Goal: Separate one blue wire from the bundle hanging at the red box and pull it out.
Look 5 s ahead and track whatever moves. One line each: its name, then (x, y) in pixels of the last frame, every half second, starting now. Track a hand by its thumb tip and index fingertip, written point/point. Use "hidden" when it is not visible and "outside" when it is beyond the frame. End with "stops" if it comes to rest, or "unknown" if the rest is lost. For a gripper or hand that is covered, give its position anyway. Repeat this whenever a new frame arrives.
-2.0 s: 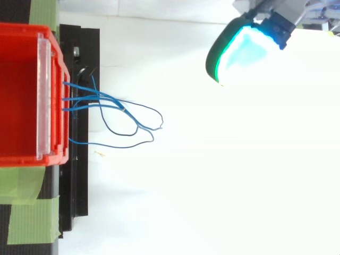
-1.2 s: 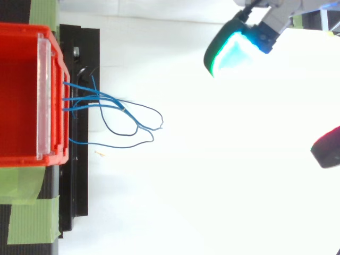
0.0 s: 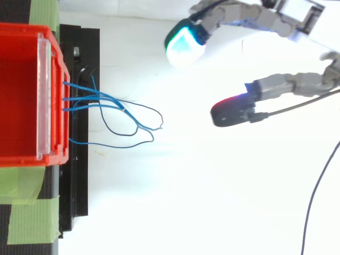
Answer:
blue wire: (107, 111) (107, 111) (107, 111) (107, 111) (107, 112) (108, 115) (109, 117) (108, 116) (108, 116) (111, 117) (112, 117)
robot hand: (209, 105)/(176, 63) (155, 123)/(118, 89) (150, 136)/(109, 103) (144, 149)/(99, 117) (142, 151)/(97, 120) (139, 150)/(98, 121) (135, 150)/(98, 123) (130, 151)/(94, 129) (130, 146)/(97, 127) (128, 144)/(101, 130) (123, 140)/(100, 131)

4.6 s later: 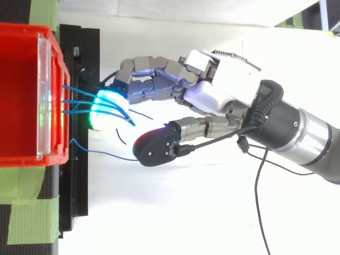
blue wire: (116, 110) (117, 112) (117, 113) (116, 117) (115, 115) (114, 109) (115, 109) (117, 108) (119, 108) (122, 105) (126, 102)
blue wire: (114, 131) (115, 130) (116, 130) (113, 135) (111, 133) (110, 125) (112, 127) (115, 129) (117, 129) (121, 126) (127, 122)
blue wire: (112, 117) (113, 117) (114, 116) (112, 120) (107, 119) (106, 115) (108, 113) (109, 111) (111, 109) (116, 105) (123, 100)
robot hand: (128, 144)/(101, 130) (121, 139)/(99, 132) (115, 135)/(97, 133) (112, 143)/(96, 148) (113, 135)/(95, 140) (114, 126)/(96, 132) (113, 124)/(97, 131) (113, 121)/(98, 130) (113, 119)/(99, 130) (116, 115)/(101, 128) (121, 111)/(108, 125)

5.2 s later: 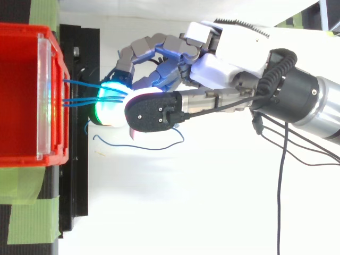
blue wire: (127, 101) (137, 103) (144, 99) (148, 96) (152, 89) (156, 81) (160, 73) stops
blue wire: (129, 121) (144, 118) (149, 114) (152, 108) (157, 99) (161, 90) (166, 80) stops
blue wire: (124, 99) (133, 96) (139, 92) (143, 90) (146, 82) (149, 73) (152, 63) stops
robot hand: (123, 110)/(110, 125) (124, 106)/(113, 122) (129, 100)/(118, 117) (136, 92)/(125, 109) (142, 82)/(132, 98) (148, 71)/(139, 86) (155, 61)/(146, 74) (156, 67)/(147, 74) (159, 76)/(148, 74) (160, 70)/(148, 74) (158, 65)/(148, 74)

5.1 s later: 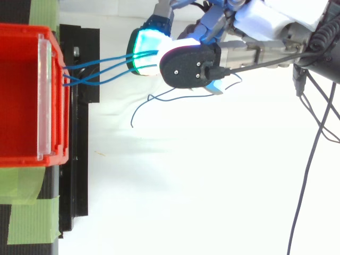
blue wire: (151, 65) (151, 65) (152, 65) (151, 66) (150, 68) (150, 69) (151, 70) (151, 71) (150, 73) stops
robot hand: (157, 64)/(148, 74) (156, 66)/(149, 75) (157, 71)/(149, 75) (158, 84)/(149, 75) (161, 93)/(149, 75) (159, 87)/(149, 76) (157, 81)/(148, 76) (158, 81)/(148, 76) (160, 82)/(148, 76) (157, 76)/(148, 76) (156, 79)/(148, 76)

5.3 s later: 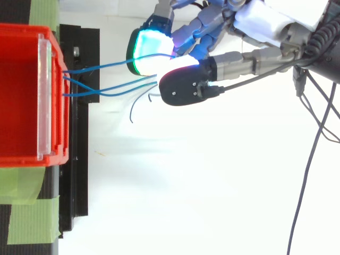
blue wire: (158, 71) (154, 70) (154, 71) (155, 75) (155, 73) (156, 75) (152, 74) (146, 78) (145, 82) (143, 85) (144, 86)
blue wire: (161, 84) (160, 86) (157, 83) (162, 88) (163, 92) (162, 89) (155, 88) (142, 96) (132, 100) (121, 103) (114, 105)
blue wire: (150, 75) (149, 73) (149, 74) (152, 75) (152, 74) (152, 74) (149, 77) (141, 84) (132, 93) (122, 103) (116, 108)
robot hand: (157, 84)/(147, 75) (163, 100)/(146, 74) (162, 85)/(147, 74) (160, 70)/(148, 75) (158, 67)/(149, 75) (157, 67)/(150, 75) (157, 67)/(151, 75) (158, 69)/(152, 76) (160, 73)/(155, 81) (163, 77)/(158, 85) (173, 79)/(168, 87)

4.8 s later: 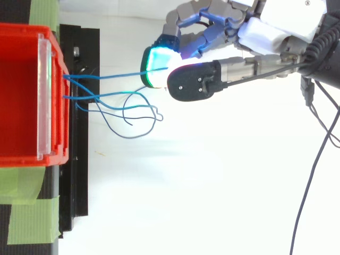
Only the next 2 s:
blue wire: (142, 87) (148, 84) (154, 80) stops
robot hand: (164, 80)/(160, 88) (185, 79)/(180, 86) (207, 78)/(200, 83) stops

